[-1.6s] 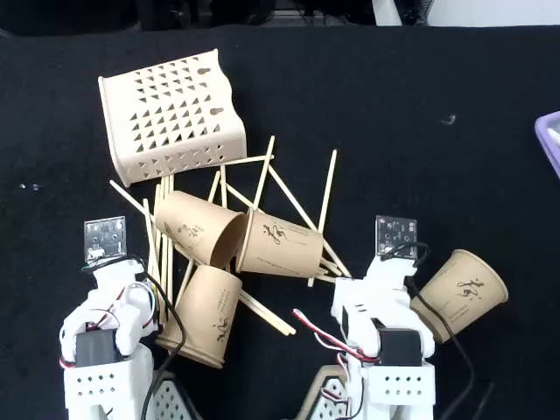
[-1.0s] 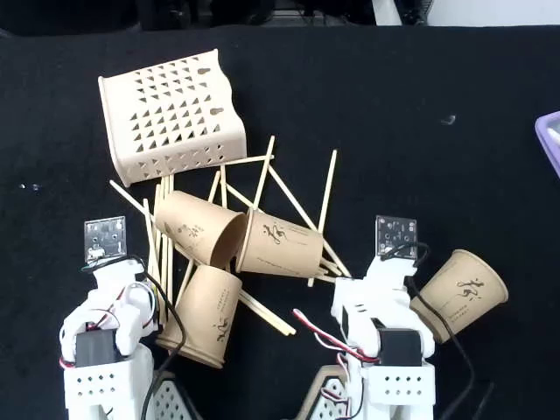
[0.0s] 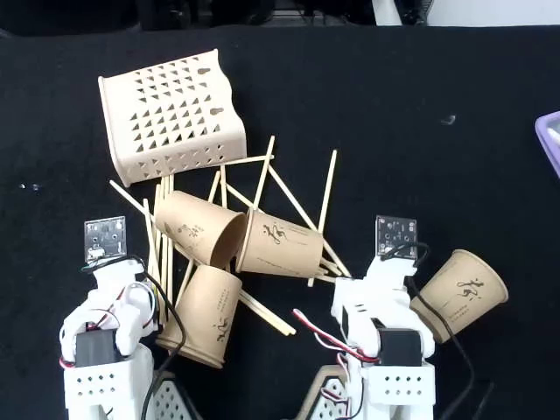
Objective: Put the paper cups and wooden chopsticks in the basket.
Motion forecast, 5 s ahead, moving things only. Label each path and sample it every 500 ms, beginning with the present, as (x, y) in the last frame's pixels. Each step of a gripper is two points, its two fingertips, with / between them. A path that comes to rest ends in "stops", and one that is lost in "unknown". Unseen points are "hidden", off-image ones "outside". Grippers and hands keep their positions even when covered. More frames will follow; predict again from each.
beige plastic basket: (172, 117) (172, 117) (172, 117) (172, 117) (172, 117) (172, 117) (172, 117) (172, 117) (172, 117) (169, 114) (87, 98)
brown paper cup: (202, 317) (198, 315) (195, 313) stops
wooden chopstick: (203, 165) (203, 165) (203, 165) (203, 165) (203, 165) (203, 165) (203, 165) (203, 165) (203, 165) (202, 164) (219, 142)
left gripper: (143, 310)/(136, 312) (129, 295)/(122, 298) (114, 279)/(107, 284) (24, 238)/(35, 259) (17, 176)/(2, 197) (112, 142)/(91, 149) (114, 110)/(101, 128) (107, 123)/(101, 145) (116, 96)/(112, 124) (110, 103)/(107, 119) (53, 127)/(51, 144)
right gripper: (371, 304)/(380, 304) (371, 304)/(380, 304) (371, 304)/(380, 304) (371, 299)/(380, 299) (371, 186)/(385, 186) (384, 149)/(409, 141) (337, 194)/(359, 188) (331, 220)/(348, 216) (331, 220)/(348, 216) (322, 224)/(339, 220) (322, 224)/(339, 220)

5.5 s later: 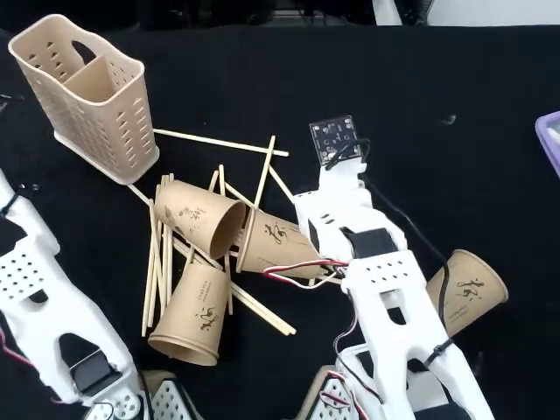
beige plastic basket: (89, 98) (90, 98) (105, 98) (170, 92) (201, 85) (198, 85) (196, 84) (193, 78) (190, 64) (186, 50) (194, 56)
brown paper cup: (200, 218) (200, 218) (201, 218) (209, 219) (221, 220) stops
brown paper cup: (279, 245) (279, 245) (279, 245) (283, 251) (288, 273) (288, 305) (289, 338) (288, 356) stops
wooden chopstick: (219, 142) (219, 142) (221, 138) (228, 123) (227, 121) (222, 127) (217, 133) (215, 136) (215, 136) (215, 136) (213, 142)
left gripper: outside outside (112, 82)/(102, 99) (162, 77)/(149, 89) (186, 72)/(174, 82) (184, 71)/(173, 81) (181, 70)/(171, 80) (180, 66)/(169, 76) (178, 57)/(168, 66) (176, 48)/(166, 56) (183, 51)/(173, 59)
right gripper: (322, 227)/(339, 222) (322, 227)/(339, 222) (323, 226)/(340, 222) (330, 224)/(347, 220) (338, 222)/(355, 219) (338, 222)/(355, 219) (338, 222)/(355, 219) (336, 223)/(354, 219) (332, 224)/(349, 220) (327, 225)/(345, 220) (337, 218)/(355, 215)

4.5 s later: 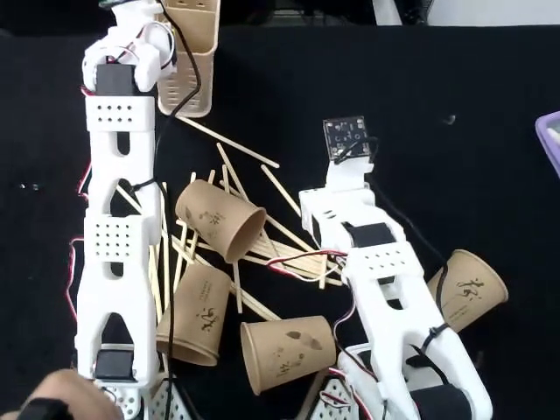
beige plastic basket: (186, 50) (194, 56) (202, 62) (209, 67) (234, 82) (260, 97) (296, 91) (297, 121) (302, 123) (303, 124) (312, 122)
wooden chopstick: (215, 136) (213, 142) (210, 148) (207, 155) (207, 161) (207, 166) stops
left gripper: (176, 48)/(166, 56) (183, 51)/(173, 59) (190, 55)/(180, 63) (198, 58)/(187, 66) (218, 75)/(208, 83) (238, 93)/(228, 99) (276, 95)/(266, 103) (281, 119)/(271, 126) (284, 121)/(275, 128) (285, 119)/(273, 127) (286, 102)/(264, 112)
right gripper: (327, 225)/(345, 220) (337, 218)/(355, 215) (346, 211)/(365, 209) (355, 205)/(374, 203) (362, 144)/(389, 143) (369, 84)/(404, 84) (368, 83)/(399, 83) (369, 88)/(397, 86) (365, 96)/(392, 93) (363, 115)/(387, 111) (376, 127)/(397, 127)

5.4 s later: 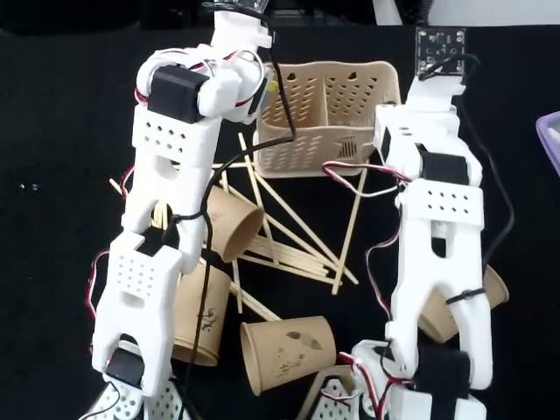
beige plastic basket: (326, 119) (324, 115) (322, 111) (316, 108) (308, 106) (300, 104) (295, 95) stops
left gripper: (276, 90)/(261, 99) (276, 95)/(262, 101) (276, 99)/(263, 103) (268, 98)/(255, 101) (257, 95)/(245, 99) (246, 92)/(235, 97) (243, 58)/(232, 70) (184, 38)/(172, 49) (141, 147)/(133, 159) (134, 216)/(128, 227) (145, 239)/(141, 248)
right gripper: (382, 123)/(401, 123) (382, 110)/(401, 113) (383, 97)/(401, 103) (376, 94)/(392, 101) (366, 92)/(382, 99) (357, 91)/(371, 98) (355, 57)/(378, 64) (428, 101)/(461, 103) (452, 208)/(487, 220) (457, 255)/(485, 270) (460, 255)/(478, 264)

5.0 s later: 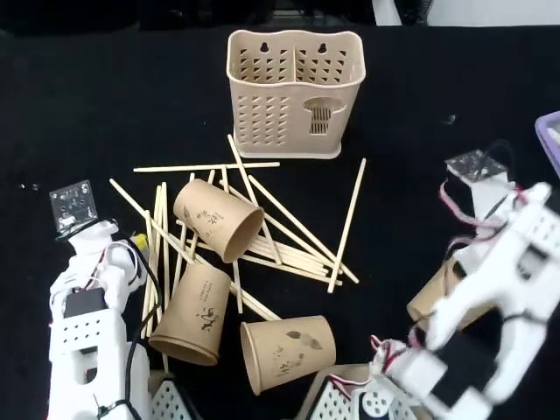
brown paper cup: (458, 293) (471, 279) (483, 264) (481, 211) (476, 147) (437, 96) (376, 54) (337, 34) (326, 69) (324, 77) (323, 78)
right gripper: (460, 255)/(478, 264) (471, 245)/(486, 254) (481, 235)/(494, 244) (462, 199)/(476, 203) (436, 157)/(452, 154) (398, 110)/(415, 106) (353, 61)/(368, 57) (322, 36)/(337, 32) (320, 38)/(347, 30) (347, 50)/(371, 44) (349, 57)/(369, 53)

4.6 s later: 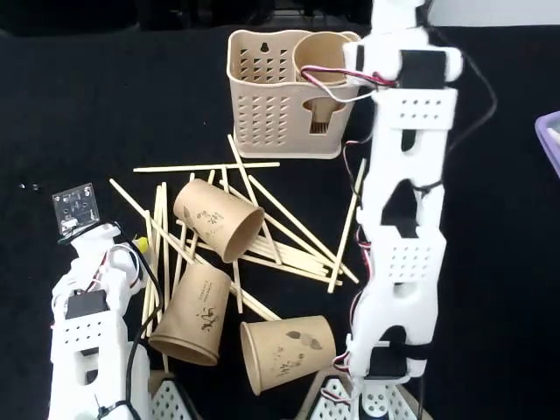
beige plastic basket: (294, 93) (292, 94) (290, 94) (292, 100) (295, 104) (295, 105) (295, 105) (295, 106) (291, 107) (288, 114) (285, 128)
brown paper cup: (324, 77) (322, 78) (321, 79) (325, 86) (328, 91) (329, 93) (329, 93) (329, 94) (325, 96) (322, 106) (319, 125)
left gripper: (147, 241)/(143, 250) (147, 241)/(143, 250) (147, 241)/(143, 250) (147, 241)/(143, 250) (139, 210)/(134, 219) (155, 114)/(149, 126) (235, 61)/(227, 77) (254, 65)/(236, 89) (246, 91)/(235, 98) (242, 101)/(231, 107) (237, 118)/(226, 122)
right gripper: (353, 52)/(376, 48) (347, 58)/(367, 54) (341, 63)/(357, 60) (346, 75)/(360, 70) (348, 83)/(362, 77) (347, 84)/(361, 79) (347, 84)/(361, 79) (347, 85)/(361, 80) (343, 87)/(357, 81) (339, 102)/(354, 97) (337, 128)/(354, 124)

